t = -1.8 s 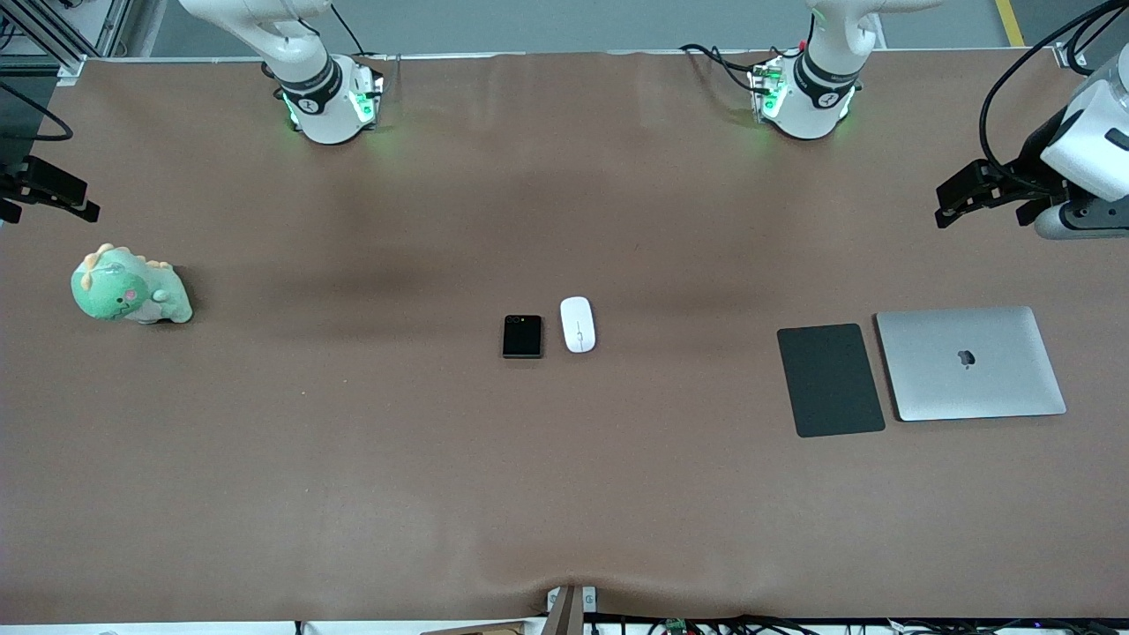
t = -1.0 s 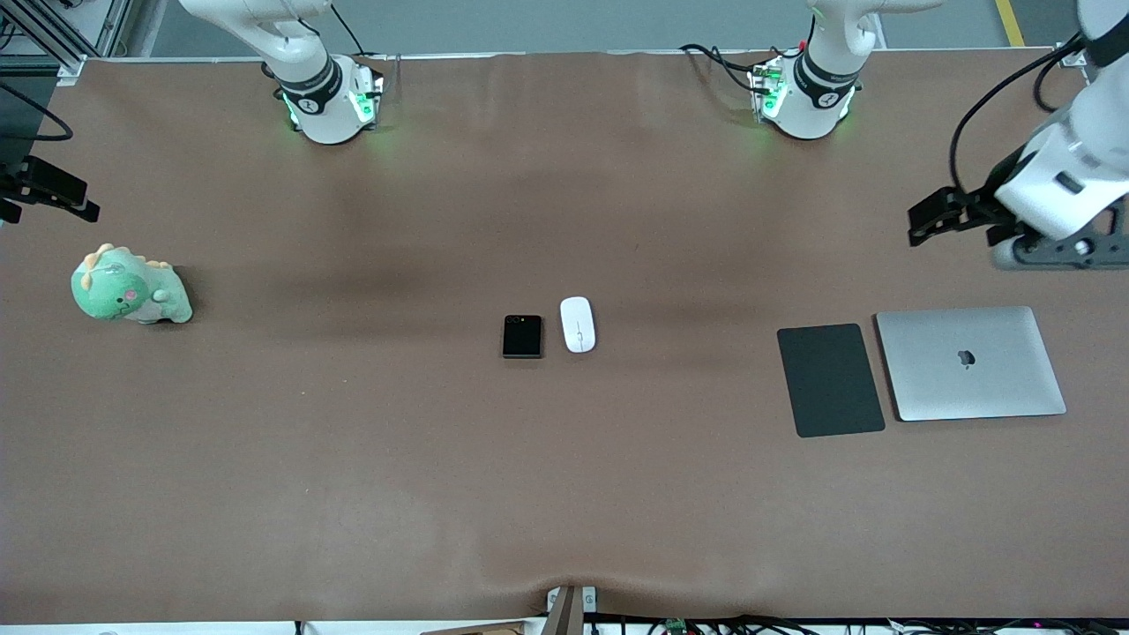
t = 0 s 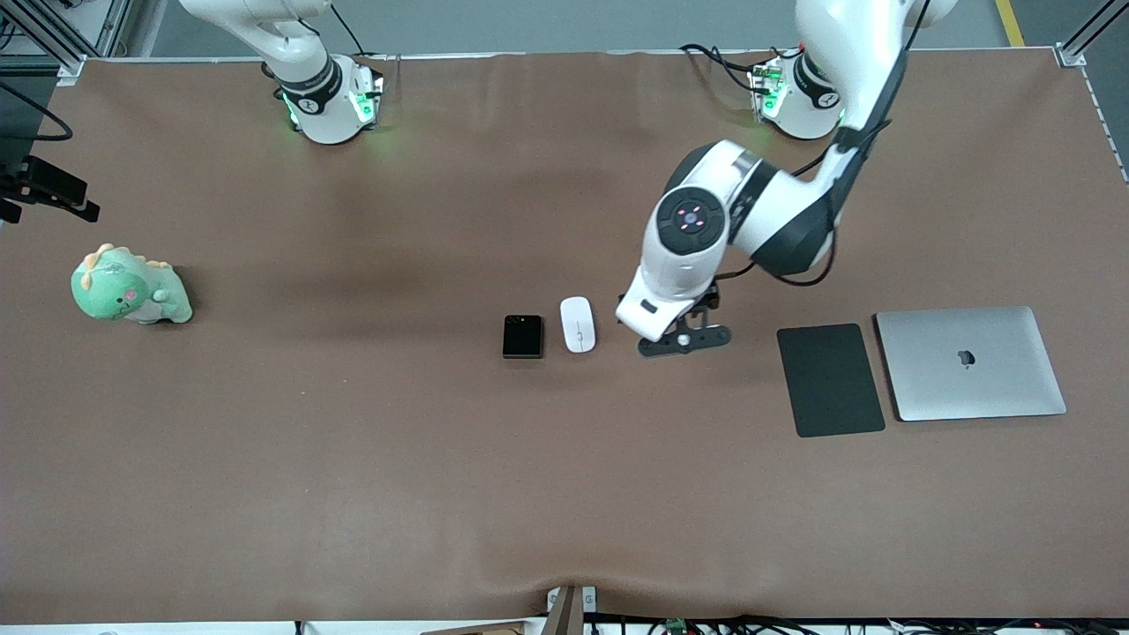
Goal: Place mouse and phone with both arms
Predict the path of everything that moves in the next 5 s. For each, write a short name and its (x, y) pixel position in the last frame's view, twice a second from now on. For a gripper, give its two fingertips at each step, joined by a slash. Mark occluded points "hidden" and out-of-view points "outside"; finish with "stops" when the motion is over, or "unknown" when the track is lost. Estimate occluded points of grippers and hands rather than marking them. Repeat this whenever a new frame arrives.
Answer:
white computer mouse: (577, 323) hidden hidden hidden hidden hidden hidden hidden (741, 399) (825, 400) (822, 390)
robot's left gripper: (639, 320)/(692, 312) (582, 341)/(629, 329) (560, 336)/(605, 325) (555, 330)/(598, 321) (557, 328)/(593, 320) (562, 331)/(591, 325) (567, 342)/(596, 335) (615, 377)/(646, 370) (728, 404)/(761, 398) (813, 404)/(845, 400) (809, 392)/(839, 388)
robot's right gripper: (23, 217)/(96, 216) (23, 216)/(95, 215) (23, 217)/(94, 216) (29, 223)/(98, 224) (32, 235)/(101, 236) (59, 256)/(125, 256) (98, 271)/(163, 268) (149, 283)/(210, 281) (241, 304)/(299, 303) (309, 321)/(364, 323) (374, 338)/(425, 341)

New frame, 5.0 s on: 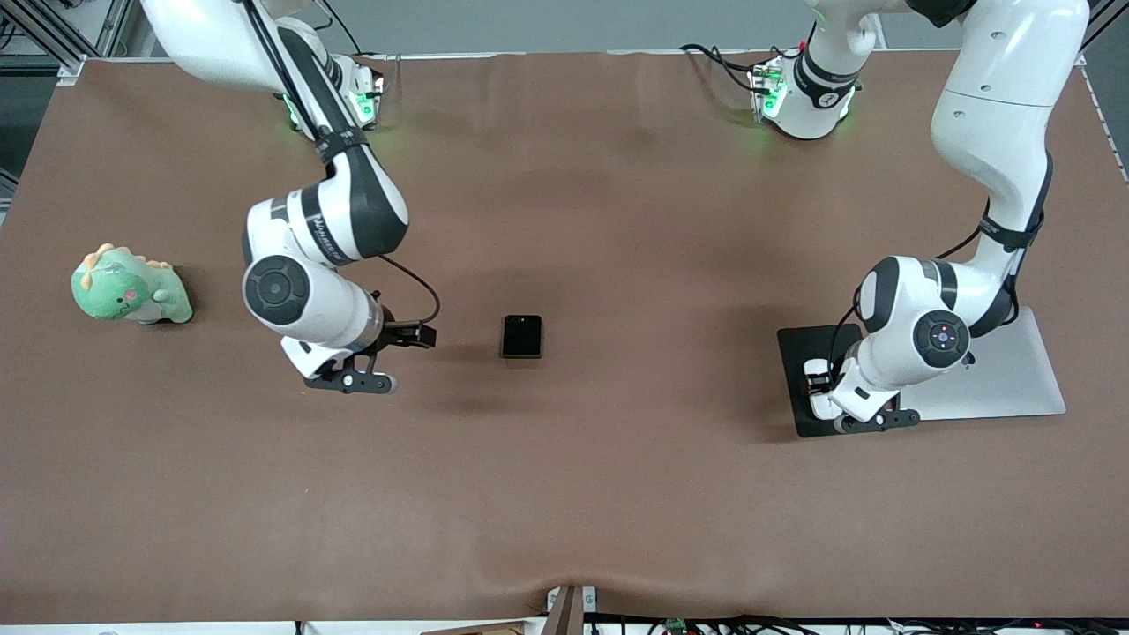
small black phone: (522, 335) (522, 335) (522, 335) (522, 335) (522, 335) (522, 335) (506, 338) (477, 344) (446, 349) (387, 342) (336, 335)
robot's left gripper: (809, 391)/(838, 388) (818, 391)/(848, 388) (819, 388)/(849, 385) (814, 390)/(860, 387) (865, 408)/(919, 403) (952, 378)/(1015, 367) (965, 354)/(1031, 343) (962, 321)/(1032, 311) (970, 295)/(1044, 284) (973, 270)/(1049, 260) (974, 263)/(1050, 252)
robot's right gripper: (375, 338)/(426, 341) (419, 345)/(468, 348) (453, 353)/(501, 353) (484, 344)/(530, 341) (498, 338)/(542, 334) (500, 336)/(544, 333) (504, 335)/(542, 332) (482, 338)/(519, 338) (427, 344)/(465, 344) (370, 336)/(408, 336) (314, 329)/(351, 329)

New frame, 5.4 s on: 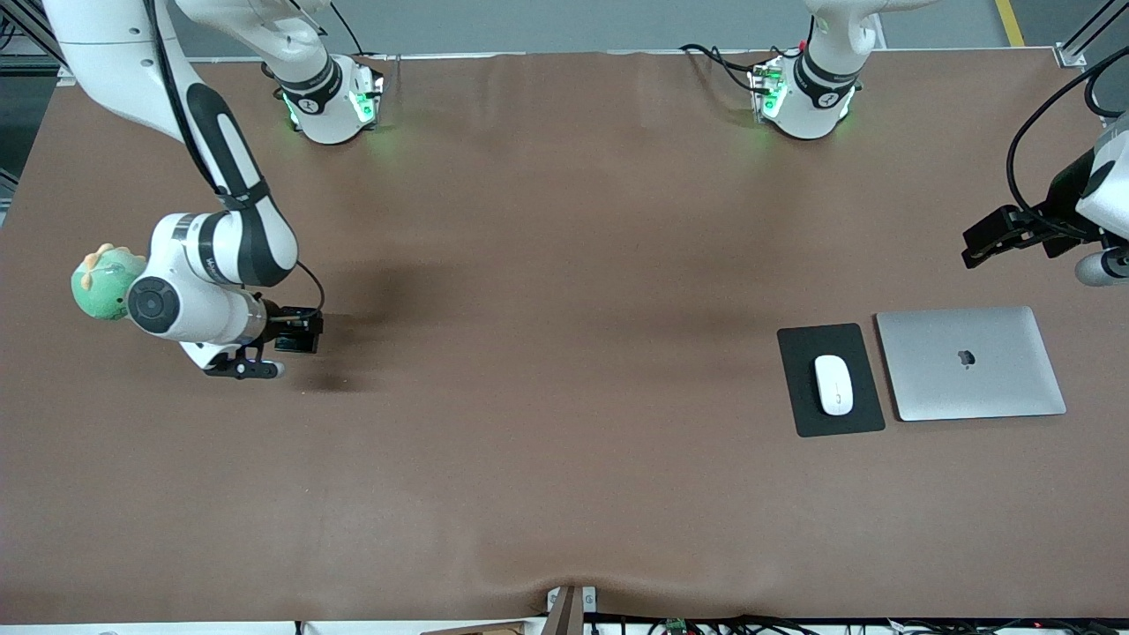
small black phone: (298, 330) (262, 322) (259, 318) stops
robot's right gripper: (280, 326)/(317, 327) (241, 318)/(275, 319) (242, 309)/(275, 311) (238, 309)/(279, 312) (211, 326)/(255, 326) (145, 338)/(196, 338) (58, 339)/(120, 338) (3, 295)/(66, 297) outside/(48, 251) (8, 226)/(74, 223) (19, 227)/(84, 224)

